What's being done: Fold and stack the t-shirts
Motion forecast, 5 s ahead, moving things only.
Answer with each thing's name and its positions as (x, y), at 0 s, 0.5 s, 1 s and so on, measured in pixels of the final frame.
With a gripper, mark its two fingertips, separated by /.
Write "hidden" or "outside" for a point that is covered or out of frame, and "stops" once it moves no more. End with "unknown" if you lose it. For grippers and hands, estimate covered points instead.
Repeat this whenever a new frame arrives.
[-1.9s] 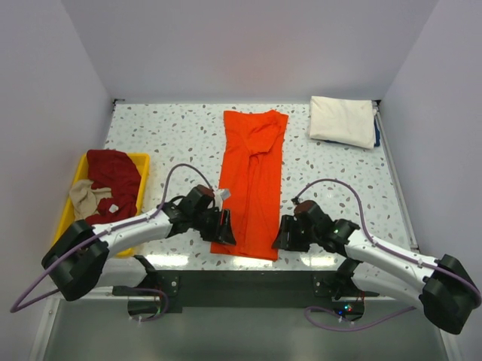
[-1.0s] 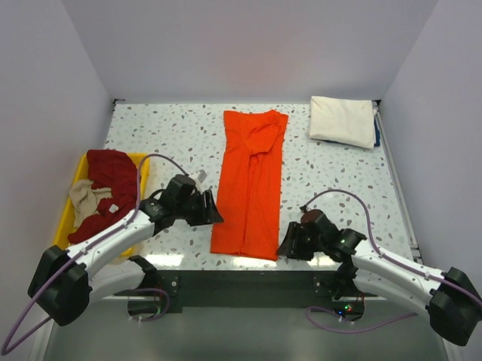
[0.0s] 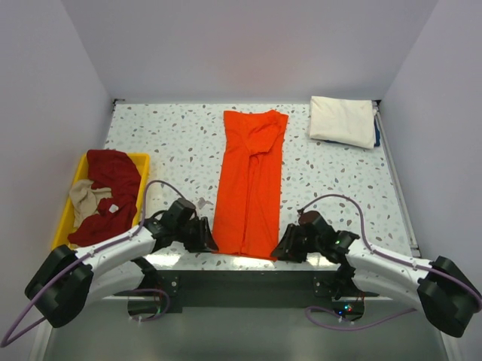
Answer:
orange t-shirt: (251, 184) (251, 184) (251, 184) (251, 175) (251, 167) (251, 163) stops
robot's left gripper: (212, 250)/(218, 249) (218, 258)/(218, 258) (223, 254)/(223, 254) (225, 212)/(225, 212) (232, 181)/(232, 181) (232, 163)/(232, 163) (228, 162)/(228, 162) (222, 155)/(231, 150) (245, 167)/(246, 167) (250, 160)/(251, 160) (248, 159)/(248, 159)
robot's right gripper: (271, 256)/(277, 259) (280, 259)/(280, 259) (285, 249)/(285, 249) (274, 211)/(274, 211) (274, 177)/(274, 177) (276, 163)/(276, 163) (277, 159)/(277, 159) (275, 149)/(285, 154) (263, 162)/(265, 162) (263, 167)/(264, 168) (260, 162)/(261, 162)

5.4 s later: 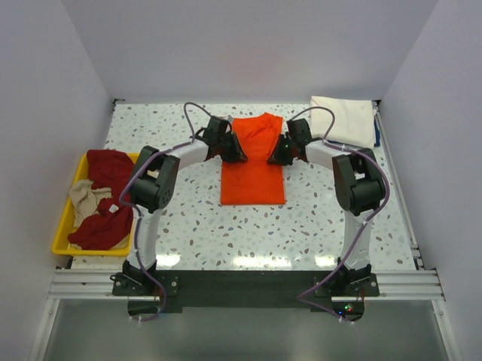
robot's left gripper: (244, 159)/(246, 158) (233, 157)/(235, 156) (227, 156)/(230, 154) (221, 149)/(223, 148) (227, 161)/(228, 160) (228, 156)/(229, 155) (222, 154)/(228, 152) (206, 179)/(217, 174) (212, 203)/(220, 199) (221, 203)/(227, 200) (222, 202)/(224, 201)
robot's right gripper: (268, 162)/(269, 162) (268, 161)/(270, 162) (272, 160)/(273, 161) (274, 159)/(275, 160) (274, 159)/(275, 160) (276, 159)/(278, 160) (286, 156)/(288, 158) (282, 186)/(288, 190) (280, 203)/(286, 207) (280, 199)/(284, 203) (279, 199)/(280, 201)

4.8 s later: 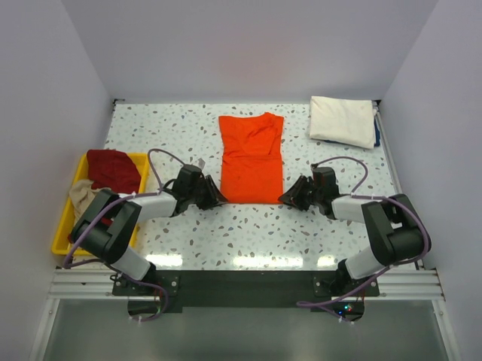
orange t-shirt: (252, 159) (252, 159) (253, 176) (257, 194) (256, 182) (256, 175) (255, 167) (255, 164) (256, 163) stops
robot's left gripper: (222, 202)/(226, 200) (223, 202)/(223, 202) (223, 223)/(223, 223) (226, 241)/(226, 241) (231, 197)/(231, 197) (229, 158)/(229, 158) (228, 140)/(228, 140) (216, 128)/(220, 126) (232, 144)/(232, 144) (229, 144)/(229, 144) (222, 130)/(226, 128)
robot's right gripper: (279, 199)/(282, 201) (280, 201)/(280, 201) (287, 214)/(287, 214) (294, 230)/(294, 230) (293, 206)/(293, 206) (285, 160)/(285, 160) (278, 139)/(279, 139) (283, 130)/(290, 136) (263, 145)/(267, 148) (274, 138)/(278, 143) (284, 132)/(298, 139)

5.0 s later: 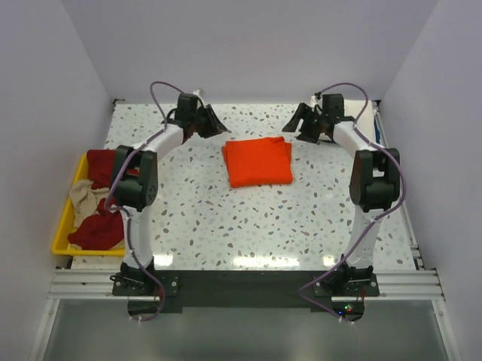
orange t-shirt: (258, 162) (256, 162) (256, 162) (268, 146) (290, 128) (306, 119) (315, 113) (325, 105) (333, 111) (338, 118) (341, 120)
robot's left gripper: (222, 131)/(226, 129) (216, 139)/(221, 137) (200, 157)/(204, 156) (181, 168)/(184, 167) (178, 167)/(180, 167) (179, 169)/(180, 169) (180, 169)/(181, 169) (180, 171)/(181, 171) stops
robot's right gripper: (284, 131)/(297, 138) (279, 153)/(296, 159) (276, 163)/(276, 163) (288, 139)/(289, 139) (308, 112)/(308, 112) (326, 100)/(327, 100) (333, 93)/(334, 93) (345, 87)/(346, 87) (351, 95)/(361, 95) (345, 103)/(371, 103) (320, 122)/(346, 125)

